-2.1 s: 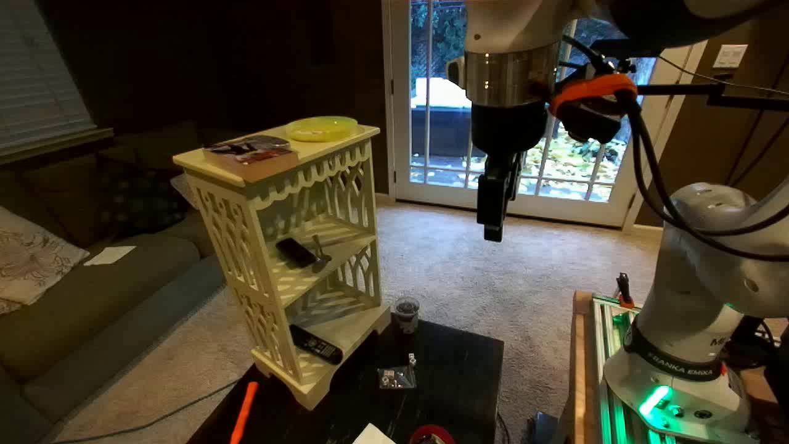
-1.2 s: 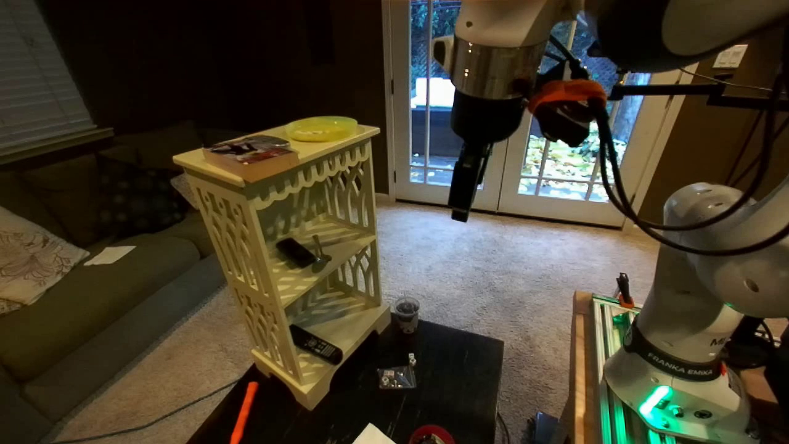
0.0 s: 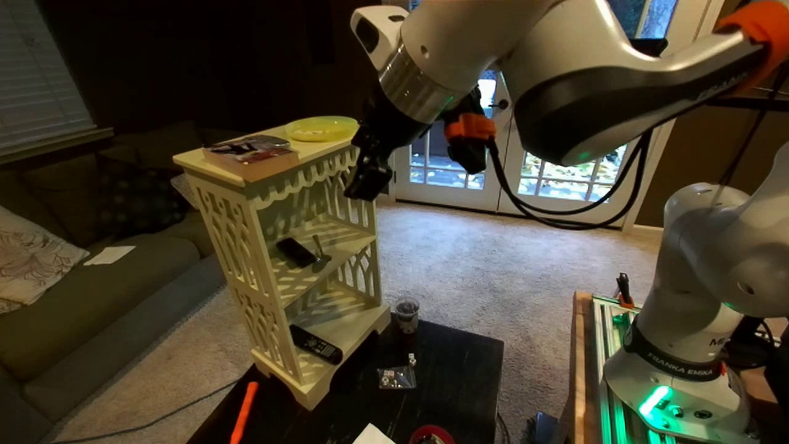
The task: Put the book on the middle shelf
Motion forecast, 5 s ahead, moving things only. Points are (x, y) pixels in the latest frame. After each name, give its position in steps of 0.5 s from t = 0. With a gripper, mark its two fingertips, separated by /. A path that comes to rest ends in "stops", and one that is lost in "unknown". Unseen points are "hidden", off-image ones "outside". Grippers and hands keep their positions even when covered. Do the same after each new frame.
gripper: (355, 144)/(348, 192) (310, 168)/(318, 227) (272, 130)/(280, 195) (259, 87)/(264, 156) (218, 36)/(231, 112) (251, 100)/(259, 155) (274, 104)/(282, 154) (291, 121)/(303, 166) (294, 127)/(307, 170) (291, 150)/(304, 192) (273, 133)/(285, 179)

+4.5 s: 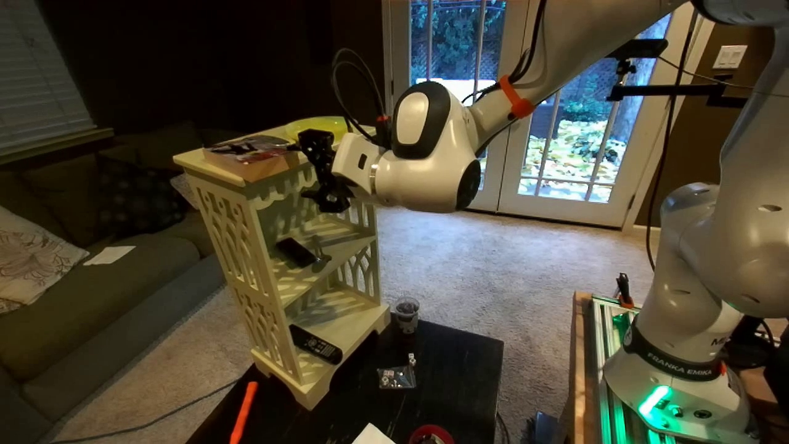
paperback book: (251, 157) (251, 157) (251, 157) (251, 156) (249, 145) (259, 134) (317, 157) (355, 188) (347, 213) (335, 231) (328, 231)
gripper: (290, 150)/(303, 192) (272, 133)/(284, 179) (259, 140)/(271, 185) (256, 146)/(263, 173) (258, 154)/(263, 168) (269, 118)/(273, 134) (335, 134)/(343, 147) (369, 169)/(378, 179) (361, 206)/(369, 217) (346, 223)/(352, 235) (335, 209)/(339, 222)

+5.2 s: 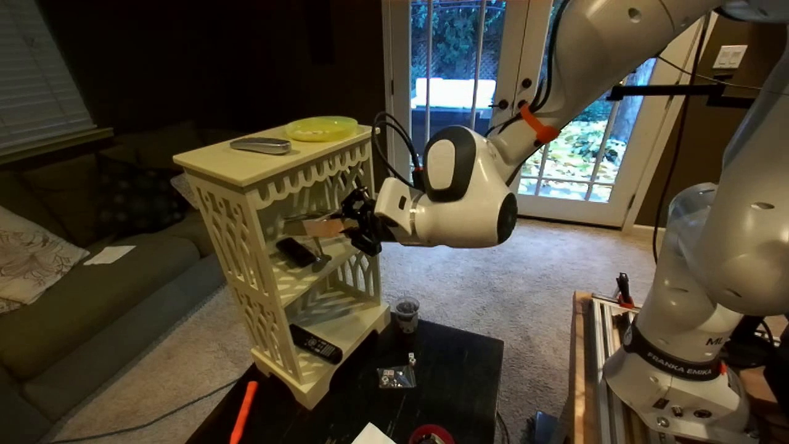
paperback book: (323, 224) (306, 254) (298, 271) (314, 256) (323, 256) (308, 277) (311, 278) (321, 267) (338, 226) (332, 233) (312, 247)
gripper: (334, 218)/(337, 230) (320, 255)/(322, 267) (302, 286)/(306, 298) (320, 273)/(325, 282) (335, 264)/(340, 271) (310, 291)/(315, 299) (320, 286)/(324, 294) (330, 271)/(335, 279) (343, 231)/(347, 239) (339, 238)/(343, 246) (319, 255)/(323, 263)

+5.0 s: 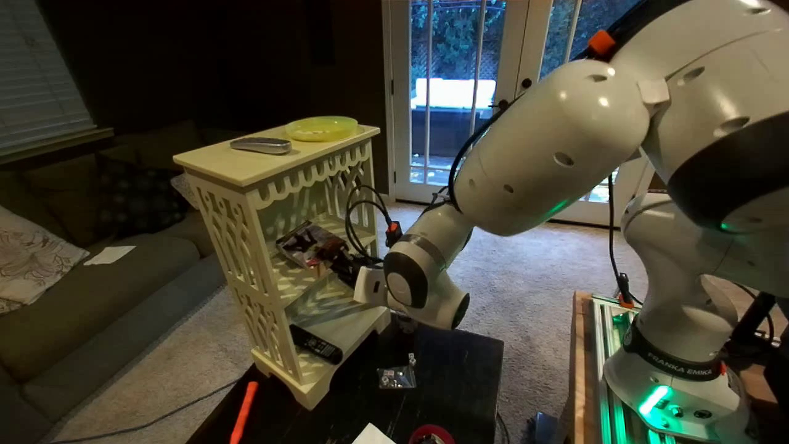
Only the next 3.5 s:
paperback book: (312, 247) (300, 257) (295, 259) stops
gripper: (319, 255)/(323, 263) (308, 264)/(312, 271) (302, 260)/(306, 267) (293, 264)/(298, 274) (299, 245)/(310, 267) (286, 266)/(301, 291) (320, 235)/(335, 262) (333, 220)/(342, 257)

